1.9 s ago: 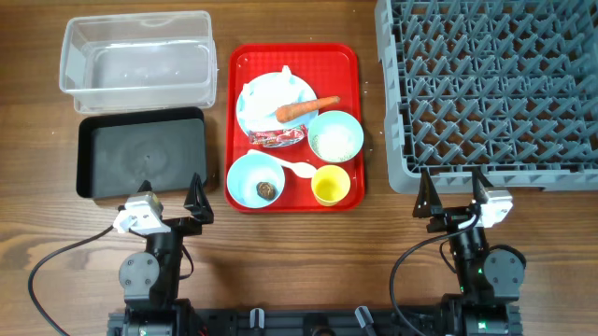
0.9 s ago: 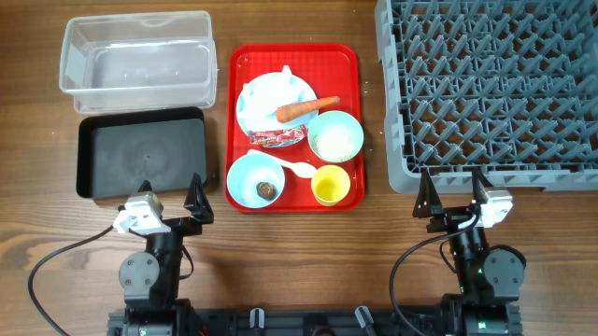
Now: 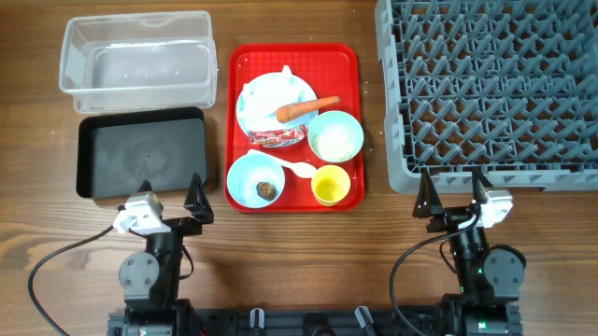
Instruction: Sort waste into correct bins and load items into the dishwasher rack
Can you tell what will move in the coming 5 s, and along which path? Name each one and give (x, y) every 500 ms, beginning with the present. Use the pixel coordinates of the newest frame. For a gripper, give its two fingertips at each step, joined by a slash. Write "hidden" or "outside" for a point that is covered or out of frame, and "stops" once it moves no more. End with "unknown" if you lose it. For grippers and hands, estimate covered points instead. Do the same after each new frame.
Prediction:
large crumpled white napkin: (267, 96) (267, 96) (267, 96) (267, 96) (267, 96) (267, 96) (267, 96) (270, 79) (273, 57) (242, 36) hidden
small crumpled white napkin: (285, 86) (285, 86) (285, 86) (285, 86) (285, 86) (285, 86) (285, 86) (286, 76) (287, 63) (302, 82) (306, 87)
robot's left gripper: (150, 182)/(195, 175) (149, 181)/(195, 175) (163, 170)/(210, 176) (149, 140)/(201, 143) (177, 95)/(227, 95) (251, 104)/(293, 109) (248, 82)/(289, 78) (259, 104)/(283, 101) (266, 88)/(266, 88) (238, 51)/(238, 51) (120, 57)/(155, 40)
robot's right gripper: (425, 172)/(472, 169) (425, 172)/(472, 169) (419, 175)/(463, 160) (438, 149)/(500, 122) (410, 93)/(457, 71) (402, 87)/(445, 74) (401, 98)/(442, 88) (400, 101)/(441, 92) stops

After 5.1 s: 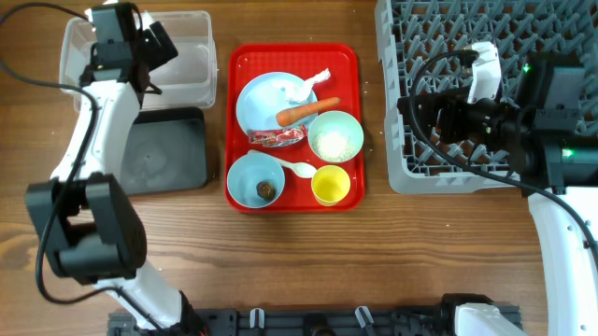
small crumpled white napkin: (306, 87) (306, 87) (306, 87) (307, 90) hidden hidden (114, 74) stops
orange carrot: (306, 111) (306, 111) (306, 112) (303, 116) (303, 116) (303, 116) (303, 116) (303, 113) (303, 100) (287, 63) (195, 115)
robot's left gripper: (120, 58)/(161, 38) (181, 49)/(220, 43) (285, 84)/(313, 101) (299, 95)/(299, 96) (204, 31)/(204, 31) (126, 56)/(171, 44) (251, 89)/(286, 111) (280, 107)/(305, 131) (291, 117)/(294, 120) (284, 66)/(291, 69) (162, 141)/(172, 139)
robot's right gripper: (399, 103)/(440, 95) (399, 103)/(440, 95) (399, 102)/(440, 94) (400, 103)/(441, 95) (400, 103)/(441, 96) (400, 103)/(441, 96) (400, 104)/(441, 96) (399, 108)/(440, 101) (399, 110)/(440, 103) (400, 109)/(440, 103) (399, 114)/(440, 109)

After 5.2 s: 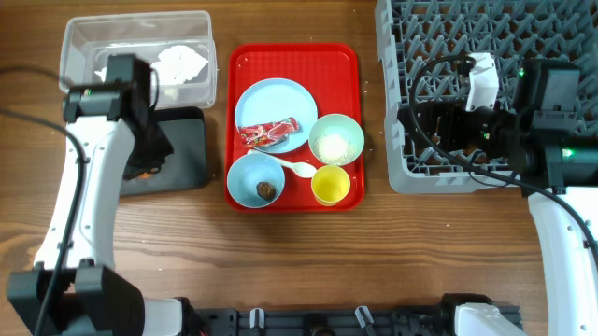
orange carrot: (142, 163) hidden hidden (138, 148) (135, 127) stops
red snack wrapper: (268, 133) (268, 133) (268, 133) (268, 133) (268, 133) (268, 133) (267, 130) (230, 111) (145, 73) (143, 68) (142, 66)
robot's left gripper: (138, 172)/(147, 167) (130, 181)/(135, 173) (132, 190)/(137, 157) (123, 95)/(147, 64) (230, 72)/(277, 83) (243, 116)/(278, 137) (265, 126)/(267, 127) (242, 63)/(242, 63) (131, 43)/(179, 41) (219, 60)/(267, 74) (268, 121)/(311, 137)

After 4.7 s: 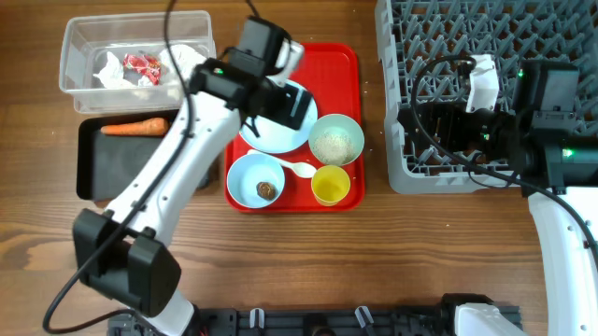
pale green bowl: (336, 139) (336, 139) (336, 139) (336, 139) (336, 139) (336, 139) (334, 133) (325, 109) (209, 117) (155, 136) (161, 139)
white rice: (334, 147) (334, 147) (334, 147) (334, 147) hidden hidden hidden hidden (150, 133) (150, 147) (154, 161)
robot's left gripper: (262, 91)/(305, 111) (277, 115)/(320, 129) (286, 124)/(326, 135) (313, 106)/(348, 129) (358, 141)/(380, 165) (356, 145)/(363, 151) (357, 150)/(357, 150) (358, 130)/(358, 130) (219, 117)/(219, 117) (166, 119)/(166, 119) (176, 121)/(176, 121)

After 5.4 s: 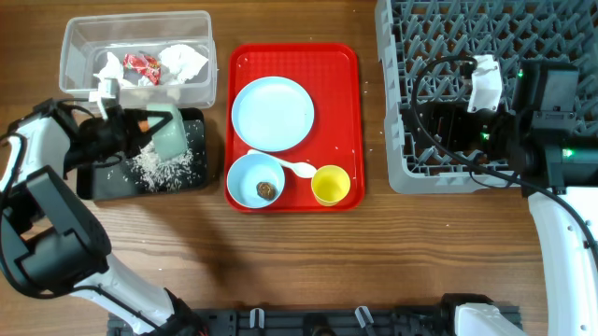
pale green bowl: (167, 132) (165, 125) (166, 127) (170, 133) (194, 108) (265, 84) (309, 77) hidden (272, 94) stops
light blue bowl: (256, 180) (256, 180) (256, 180) (256, 180) (256, 180) (256, 180) (256, 180) (256, 180) (255, 181) (251, 177) (232, 159)
brown food lump: (265, 190) (265, 190) (265, 190) (265, 190) (265, 190) (265, 190) (265, 190) (265, 190) (265, 190) (258, 187) (230, 170)
white plastic spoon: (284, 163) (284, 163) (284, 163) (284, 163) (284, 163) (284, 163) (284, 163) (284, 163) (284, 163) (286, 158) (289, 151)
robot's left gripper: (170, 115)/(170, 115) (163, 107)/(163, 107) (162, 107)/(162, 107) (163, 110)/(163, 110) (189, 95)/(189, 95) (333, 69)/(333, 69) (315, 96)/(315, 96) (270, 112)/(309, 129) (258, 166)/(287, 174) (271, 176)/(284, 179) (277, 172)/(277, 172)

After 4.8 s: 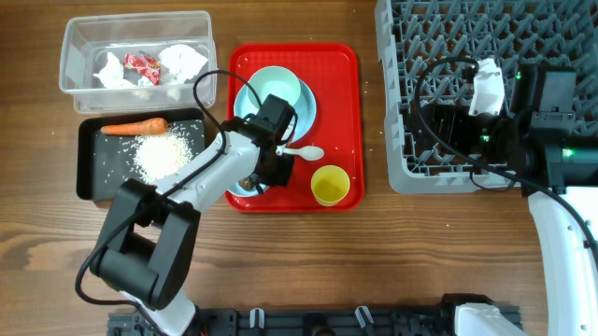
light blue bowl: (247, 170) (209, 142) (150, 119) (169, 122) (199, 122) (265, 154) (264, 169) (254, 172) (250, 172) (248, 157) (245, 142)
brown food lump: (248, 182) (203, 152) hidden (150, 151) (148, 166) (148, 166) (148, 166) hidden (148, 166) stops
robot's left gripper: (275, 179)/(276, 179) (243, 143)/(244, 143) (162, 104)/(162, 104) (169, 113)/(169, 113) (215, 104)/(215, 104) (294, 158)/(294, 158) (291, 163)/(296, 164) (211, 112)/(236, 107) (165, 125)/(201, 111) stops
robot's right gripper: (407, 119)/(451, 120) (408, 120)/(451, 121) (408, 117)/(451, 118) (408, 118)/(451, 119) (408, 118)/(451, 119) (408, 116)/(452, 117) (408, 112)/(452, 113) (316, 89)/(349, 82) (258, 169)/(289, 162) (267, 172)/(283, 171) (274, 134)/(274, 134)

